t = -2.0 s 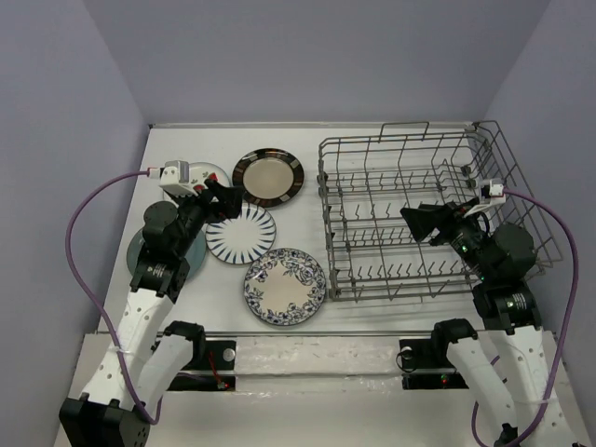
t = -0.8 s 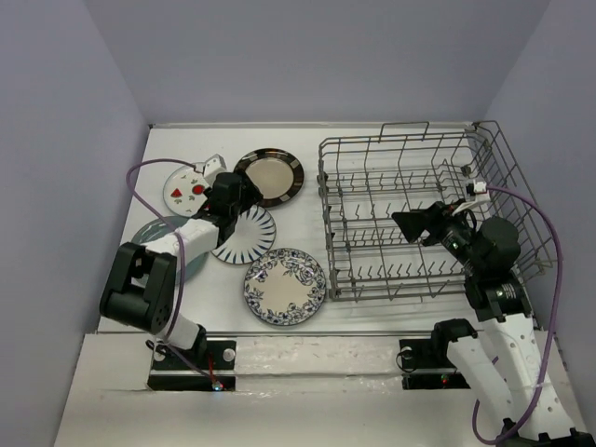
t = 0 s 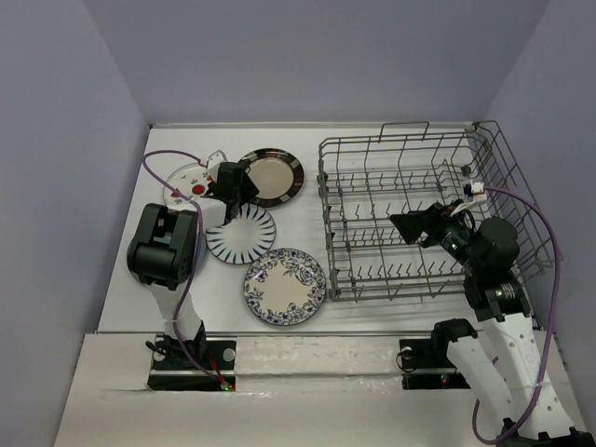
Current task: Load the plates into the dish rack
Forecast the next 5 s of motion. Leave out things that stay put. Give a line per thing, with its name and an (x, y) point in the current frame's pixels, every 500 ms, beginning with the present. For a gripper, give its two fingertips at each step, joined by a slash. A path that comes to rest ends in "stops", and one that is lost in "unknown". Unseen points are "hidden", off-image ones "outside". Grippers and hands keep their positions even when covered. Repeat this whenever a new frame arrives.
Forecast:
dark-rimmed beige plate: (268, 177) (271, 175) (276, 173) (273, 168) (268, 165) (262, 140) (276, 146) (314, 175) (341, 176) (404, 168) (434, 162)
robot's left gripper: (237, 197)/(253, 187) (241, 191)/(252, 183) (247, 181)/(251, 178) (242, 180)/(242, 180) (238, 173)/(238, 173) (226, 145)/(226, 145) (232, 145)/(232, 145) (272, 166)/(272, 166) (269, 172)/(277, 172) (259, 197)/(277, 210) (257, 217)/(280, 241)
robot's right gripper: (391, 214)/(406, 211) (390, 214)/(406, 211) (389, 214)/(405, 211) (382, 212)/(397, 210) (371, 198)/(385, 196) (346, 188)/(360, 185) (334, 174)/(349, 173) (334, 176)/(347, 173) (354, 177)/(355, 176) (432, 168)/(435, 169) (471, 152)/(474, 152)

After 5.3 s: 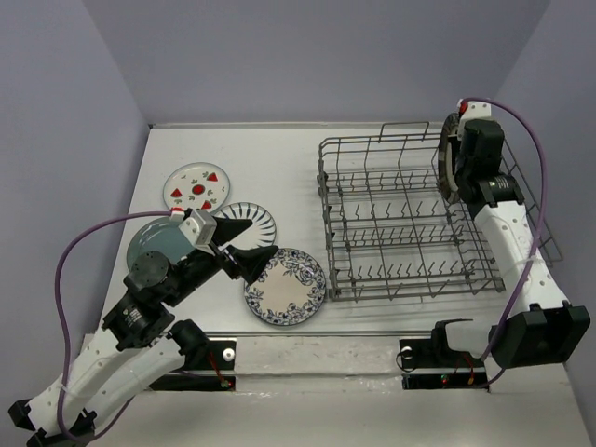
dark-rimmed beige plate: (452, 158) (444, 174) (442, 175) (438, 160) (436, 152) stops
grey wire dish rack: (430, 213) (430, 213) (430, 210) (427, 193) (425, 185) stops
robot's left gripper: (254, 220)/(278, 244) (253, 221)/(278, 245) (254, 221)/(279, 244) (254, 218)/(280, 238) (254, 216)/(281, 234) (259, 218)/(287, 226) (205, 204)/(231, 191) (158, 200)/(181, 183) (161, 212)/(179, 198) (168, 206)/(182, 195) (176, 195)/(176, 195)
robot's right gripper: (473, 155)/(476, 155) (460, 167)/(463, 167) (462, 172)/(465, 172) (453, 150)/(456, 150) (439, 149)/(459, 149) (440, 135)/(471, 141) (367, 159)/(393, 154) (355, 201)/(376, 192) (353, 206)/(374, 197) (354, 212)/(374, 203) (356, 211)/(376, 202)

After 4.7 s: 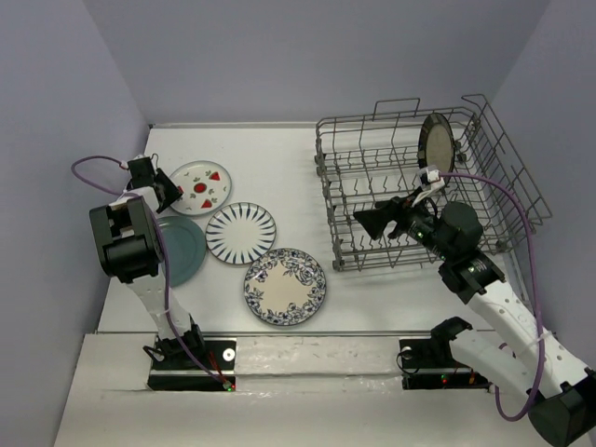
white watermelon-pattern plate: (199, 187) (205, 181) (209, 176) (213, 171) (228, 162) (257, 151) (294, 150) (353, 139) (407, 126) (420, 137) (425, 145)
robot's left gripper: (170, 203)/(179, 195) (177, 195)/(177, 195) (180, 185)/(180, 185) (183, 177)/(183, 177) (185, 163)/(185, 163) (211, 147)/(211, 147) (243, 151)/(243, 151) (243, 175)/(253, 171) (268, 208)/(287, 218) (264, 219)/(288, 234) (264, 220)/(288, 236)
robot's right gripper: (354, 212)/(374, 203) (358, 210)/(379, 202) (349, 215)/(370, 209) (338, 212)/(358, 206) (321, 193)/(338, 186) (300, 164)/(318, 159) (302, 163)/(313, 161) (345, 163)/(347, 163) (424, 130)/(428, 130) (439, 136)/(443, 135) (441, 143)/(444, 142)

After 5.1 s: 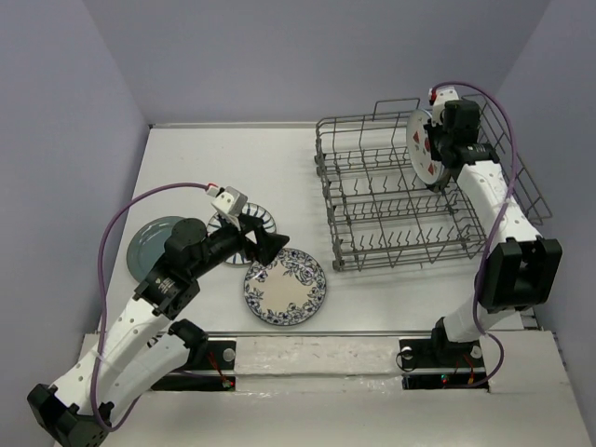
blue floral plate: (285, 286) (285, 286) (285, 286) (285, 286) (285, 286) (285, 286) (296, 286) (309, 287) (304, 282) (296, 263) (299, 239)
robot's left gripper: (264, 220)/(288, 236) (263, 222)/(288, 237) (268, 230)/(293, 242) (265, 253)/(291, 258) (238, 289)/(268, 286) (239, 286)/(268, 283) (259, 299)/(273, 295) (274, 292)/(274, 292) (271, 280)/(271, 280) (261, 260)/(261, 260) (263, 231)/(264, 231)
robot's right gripper: (441, 146)/(444, 145) (435, 158)/(438, 158) (429, 148)/(448, 146) (429, 126)/(460, 129) (404, 154)/(430, 156) (395, 157)/(419, 157) (388, 161)/(411, 161) (388, 164)/(410, 163) (379, 184)/(400, 183) (347, 209)/(364, 202) (327, 208)/(343, 195)

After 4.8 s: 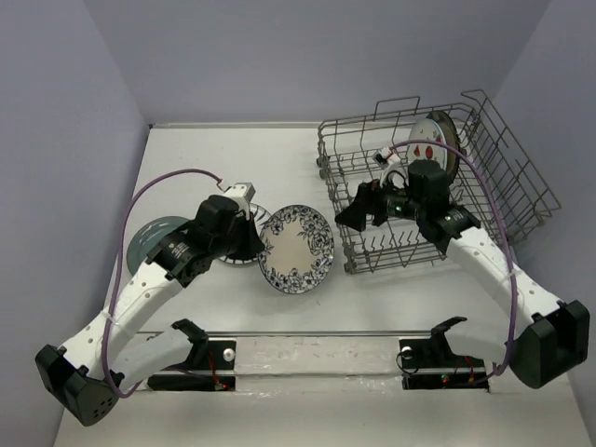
blue floral plate: (296, 249) (301, 227) (308, 213) (333, 192) (379, 162) (417, 137) (418, 137) (419, 136) (417, 142) (412, 154) (411, 156)
robot's left gripper: (263, 246)/(263, 246) (263, 218)/(264, 218) (266, 212)/(266, 212) (268, 186)/(295, 192) (253, 185)/(283, 193) (254, 190)/(284, 199) (254, 190)/(284, 199) (253, 189)/(283, 199) (254, 189)/(284, 199) (256, 192)/(286, 199) (242, 230)/(266, 224)
robot's right gripper: (335, 217)/(351, 207) (324, 204)/(338, 189) (330, 213)/(330, 212) (361, 178)/(362, 178) (414, 136)/(417, 136) (440, 139)/(443, 139) (429, 144)/(432, 143) (441, 134)/(444, 134) (435, 145)/(438, 144) (419, 149)/(446, 146) (420, 130)/(455, 132)

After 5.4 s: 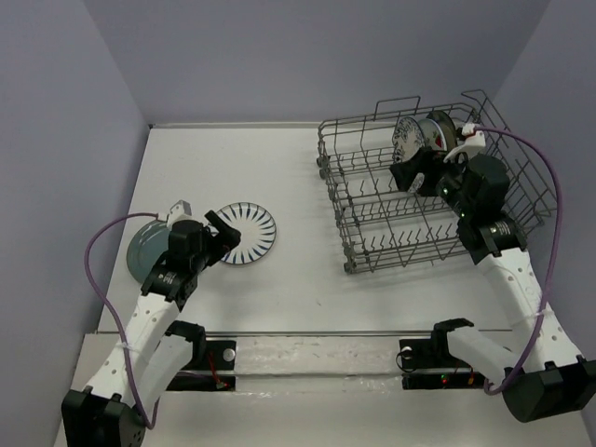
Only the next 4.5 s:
white plate with blue stripes: (241, 233) (241, 233) (243, 232) (248, 232) (253, 232) (259, 233) (263, 228) (269, 217) (278, 212) (290, 197)
robot's left gripper: (215, 249)/(238, 233) (212, 269)/(232, 251) (217, 258)/(231, 243) (223, 251)/(225, 249) (225, 243)/(226, 242) (227, 238)/(228, 237) (229, 230)/(230, 229) (231, 220)/(232, 220) (239, 205)/(240, 205) (241, 197)/(248, 194)
robot's right gripper: (392, 165)/(421, 165) (374, 182)/(399, 179) (374, 183)/(398, 178) (371, 186)/(394, 180) (362, 191)/(383, 185) (332, 203)/(352, 195) (311, 207)/(330, 198) (293, 197)/(311, 187) (294, 198)/(306, 187) (313, 194)/(314, 194)

